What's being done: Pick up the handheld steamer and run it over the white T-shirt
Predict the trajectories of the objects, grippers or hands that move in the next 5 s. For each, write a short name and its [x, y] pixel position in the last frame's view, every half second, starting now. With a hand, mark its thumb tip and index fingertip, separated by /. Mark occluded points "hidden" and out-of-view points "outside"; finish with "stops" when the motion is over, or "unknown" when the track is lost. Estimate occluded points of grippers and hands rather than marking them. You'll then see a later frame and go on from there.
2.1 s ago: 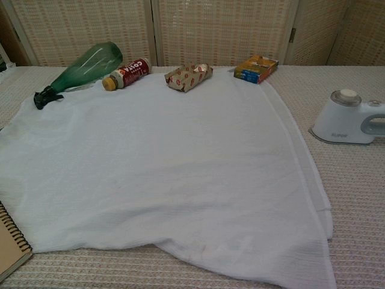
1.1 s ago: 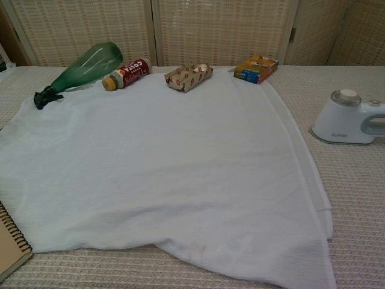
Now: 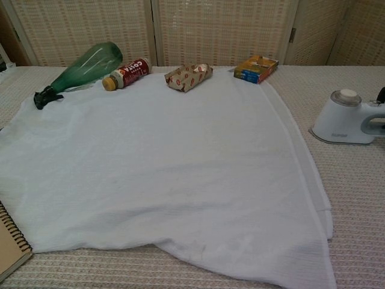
white handheld steamer: [356, 120] [354, 119] [351, 112] [334, 87] [281, 90] [243, 120] [239, 129] [266, 116] [237, 128] [222, 152] [250, 175]
left robot hand: outside outside outside [27, 105]/[56, 82] [106, 147]/[126, 130] [107, 173]/[127, 151] [107, 175]/[128, 152] [104, 173]/[125, 150] [102, 174]/[123, 150] [102, 174]/[123, 151] [104, 173]/[125, 149]
right robot hand: [382, 126]/[378, 102] [375, 126]/[375, 101] [366, 118]/[370, 92] [346, 93]/[350, 65] [288, 94]/[287, 66] [249, 121]/[246, 96] [246, 130]/[241, 106] [271, 118]/[268, 94] [242, 129]/[237, 104] [228, 152]/[220, 126] [258, 176]/[246, 148]

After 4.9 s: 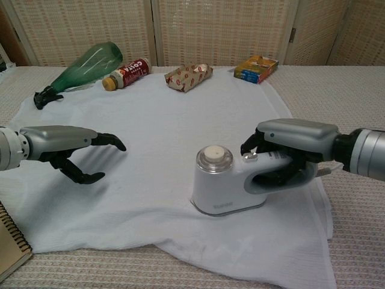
white handheld steamer: [246, 179] [265, 159] [236, 147] [242, 157] [290, 204] [276, 135] [250, 131] [274, 152] [299, 176] [242, 155] [271, 141]
left robot hand: [104, 174]/[125, 150] [105, 169]/[126, 145] [104, 169]/[124, 145] [105, 168]/[125, 144] [104, 169]/[125, 144] [103, 167]/[124, 143] [99, 167]/[119, 143] [106, 171]/[126, 146] stops
right robot hand: [254, 179]/[242, 152] [274, 160]/[262, 133] [244, 148]/[234, 122] [250, 157]/[240, 131] [304, 206]/[287, 177] [284, 140]/[276, 113] [256, 134]/[250, 110] [282, 156]/[273, 131] [311, 181]/[298, 152] [251, 158]/[242, 132] [279, 144]/[271, 119]

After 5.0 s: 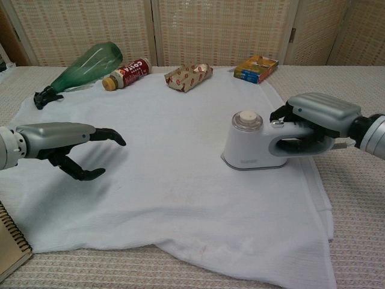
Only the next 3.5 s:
white handheld steamer: [271, 141] [284, 121] [238, 120] [255, 114] [303, 102] [343, 102] [354, 123] [354, 123]
left robot hand: [105, 170]/[125, 144] [105, 167]/[125, 143] [102, 165]/[122, 140] [101, 166]/[121, 142] [98, 154]/[117, 128] [87, 134]/[103, 105] [55, 122]/[66, 84] [7, 110]/[19, 63]
right robot hand: [279, 144]/[271, 119] [289, 125]/[285, 100] [244, 124]/[241, 99] [260, 117]/[258, 95] [310, 106]/[311, 83] [355, 108]/[354, 79] [374, 140]/[357, 92] outside

